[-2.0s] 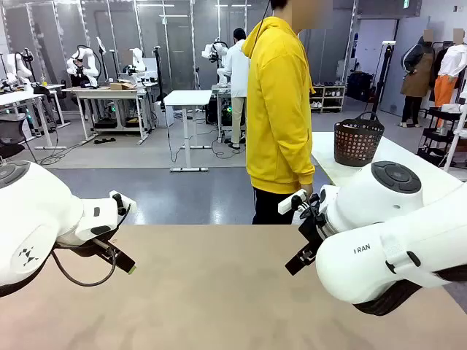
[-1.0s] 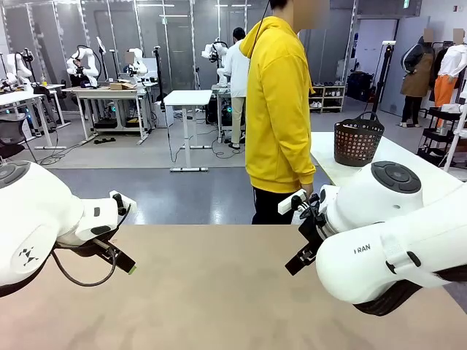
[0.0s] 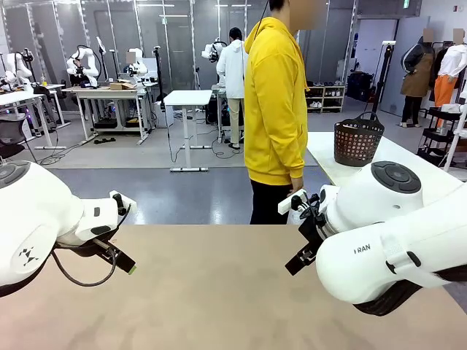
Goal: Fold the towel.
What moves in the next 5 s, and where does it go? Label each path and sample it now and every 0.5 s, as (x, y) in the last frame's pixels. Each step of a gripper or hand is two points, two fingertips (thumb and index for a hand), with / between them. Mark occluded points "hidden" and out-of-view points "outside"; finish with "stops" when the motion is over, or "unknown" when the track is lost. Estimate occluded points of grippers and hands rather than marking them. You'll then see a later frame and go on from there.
black perforated basket: (358, 141) (358, 141) (358, 141) (358, 141) (358, 141) (358, 141) (358, 141) (358, 141) (359, 141) (352, 140) (334, 152)
pink towel: (357, 145) (357, 145) (357, 145) (357, 145) (357, 145) (357, 145) (357, 145) (357, 145) (358, 145) (351, 144) (333, 155)
hand on the left: (300, 190)/(290, 195) (301, 188)/(292, 193) (302, 186)/(293, 191) (303, 186)/(294, 192) (306, 190)/(296, 195) (307, 191)/(296, 198) (325, 169)/(318, 176) (348, 138)/(347, 147) (356, 125)/(366, 136) (344, 131)/(350, 141) (316, 143)/(323, 154)
robot's left gripper: (131, 270)/(108, 254) (135, 257)/(112, 244) (89, 201)/(77, 207) outside outside outside stops
robot's right gripper: (315, 252)/(291, 271) (313, 224)/(287, 238) (334, 187)/(315, 183) (417, 185)/(428, 156) outside outside stops

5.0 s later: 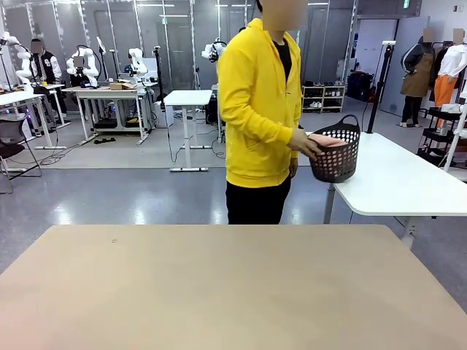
black perforated basket: (334, 152) (319, 172) (323, 209) (344, 218) stops
pink towel: (333, 155) (318, 173) (322, 206) (340, 216) (341, 205) (319, 202) (209, 227) (190, 259) (191, 273) (190, 272) (197, 262)
hand on the left: (316, 143)/(323, 154) (285, 150)/(286, 168) (288, 163)/(281, 185) (313, 168)/(298, 186) (334, 160)/(320, 177) (330, 155)/(318, 170) (230, 159)/(220, 172) (208, 211)/(197, 223) (207, 242)/(200, 252) (203, 242)/(199, 250) (211, 222)/(206, 230)
hand on the right: (291, 173)/(291, 179) outside outside outside outside outside (331, 179)/(344, 180) (341, 169)/(358, 175) (315, 141)/(333, 145) (256, 175)/(261, 182) (252, 185)/(255, 193)

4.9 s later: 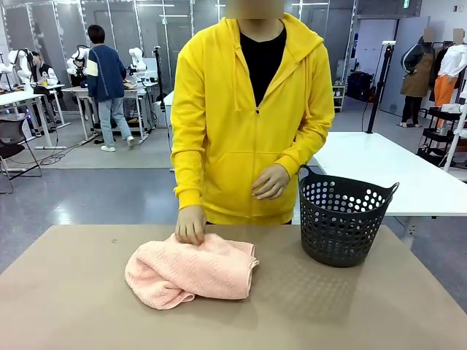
pink towel: (190, 271) (224, 228) (226, 225) (214, 225) (200, 211) (201, 210) (206, 208) (212, 206) (216, 204) (220, 202) (221, 202)
hand on the left: (204, 236)/(200, 244) (240, 164)/(233, 171) (190, 184)/(182, 190) (129, 184)/(130, 194) (105, 159)/(104, 173) (111, 156)/(110, 170) (121, 152)/(116, 166) (132, 148)/(122, 161) (137, 144)/(125, 155) (141, 139)/(128, 150) (142, 139)/(130, 150)
hand on the right: (252, 188)/(254, 195) (254, 171)/(260, 185) (262, 176)/(252, 192) (266, 181)/(262, 192) (268, 160)/(272, 173) (275, 159)/(279, 173) (287, 156)/(292, 169) (299, 151)/(307, 163) (304, 150)/(312, 162) (308, 149)/(317, 162) (310, 148)/(320, 161)
robot's left gripper: outside outside outside outside outside outside outside outside outside outside (53, 130)/(59, 97)
robot's right gripper: outside outside outside outside outside outside outside (439, 120)/(432, 120) (395, 113)/(385, 129) (397, 111)/(389, 127) (348, 88)/(347, 113)

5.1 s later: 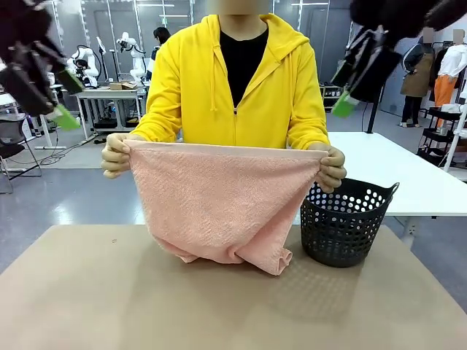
hand on the left: (142, 139)/(130, 150) (138, 137)/(130, 148) (131, 136)/(129, 148) (129, 136)/(127, 150) (128, 135)/(126, 150) (130, 136)/(126, 151) (128, 138)/(122, 153) (125, 139)/(118, 153) (166, 175)/(165, 189) (210, 213)/(215, 227) (221, 219)/(229, 233)
hand on the right: (311, 148)/(320, 161) (311, 146)/(320, 159) (311, 143)/(319, 156) (311, 141)/(318, 153) (311, 141)/(317, 152) (310, 142)/(315, 152) (309, 142)/(313, 149) (310, 151)/(313, 163) (297, 179)/(295, 193) (284, 207)/(277, 221) (286, 212)/(279, 226)
robot's left gripper: (69, 127)/(76, 94) (121, 134)/(132, 104) (143, 139)/(153, 113) (152, 160)/(160, 137) (153, 166)/(156, 160) (154, 167)/(154, 165) stops
robot's right gripper: (339, 87)/(338, 114) (315, 96)/(319, 123) (303, 112)/(305, 138) (289, 138)/(290, 161) (276, 167)/(278, 175) (282, 171)/(282, 172) stops

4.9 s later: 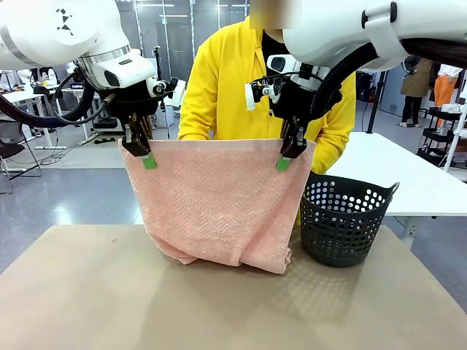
pink towel: (218, 201) (218, 201) (218, 201) (218, 200) (217, 200) (217, 199) (218, 194) (219, 176) (219, 184) (219, 190) (218, 196)
hand on the left: (219, 219)/(228, 233) (228, 221)/(236, 234) (217, 221)/(225, 234) (198, 220)/(204, 233) (173, 217)/(178, 230) (162, 205)/(165, 218) (166, 163)/(168, 174) (178, 116)/(183, 127) (167, 115)/(170, 126) (148, 118)/(148, 130) (129, 130)/(125, 142)
hand on the right: (286, 212)/(279, 226) (287, 212)/(279, 226) (283, 211)/(275, 225) (276, 210)/(269, 224) (270, 208)/(264, 223) (273, 199)/(268, 213) (284, 163)/(280, 173) (283, 119)/(277, 126) (292, 117)/(292, 127) (301, 120)/(305, 132) (305, 131)/(310, 139)

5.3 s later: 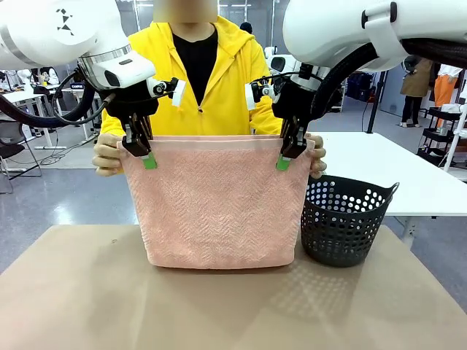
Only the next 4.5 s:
hand on the left: (125, 139)/(123, 152) (126, 139)/(124, 152) (127, 139)/(125, 152) (133, 136)/(131, 150) (134, 130)/(135, 144) (136, 127)/(136, 140) stops
hand on the right: (304, 137)/(309, 142) (304, 138)/(305, 145) (304, 137)/(305, 144) (306, 130)/(307, 139) (304, 127)/(303, 137) (307, 126)/(306, 136) (311, 126)/(311, 132) (313, 125)/(314, 131) (312, 124)/(313, 130) (309, 123)/(312, 129)
robot's left gripper: (153, 167)/(153, 166) (153, 167)/(153, 166) (150, 172)/(155, 159) (148, 165)/(153, 149) (143, 131)/(149, 102) (146, 137)/(152, 110) (152, 141)/(159, 119) (159, 156)/(163, 144) (160, 154)/(161, 151) (159, 152)/(159, 152)
robot's right gripper: (280, 168)/(280, 168) (280, 168)/(280, 168) (280, 164)/(281, 172) (282, 149)/(286, 168) (292, 112)/(297, 137) (291, 113)/(295, 138) (286, 121)/(290, 144) (285, 147)/(288, 158) (286, 150)/(286, 152) (285, 151)/(285, 152)

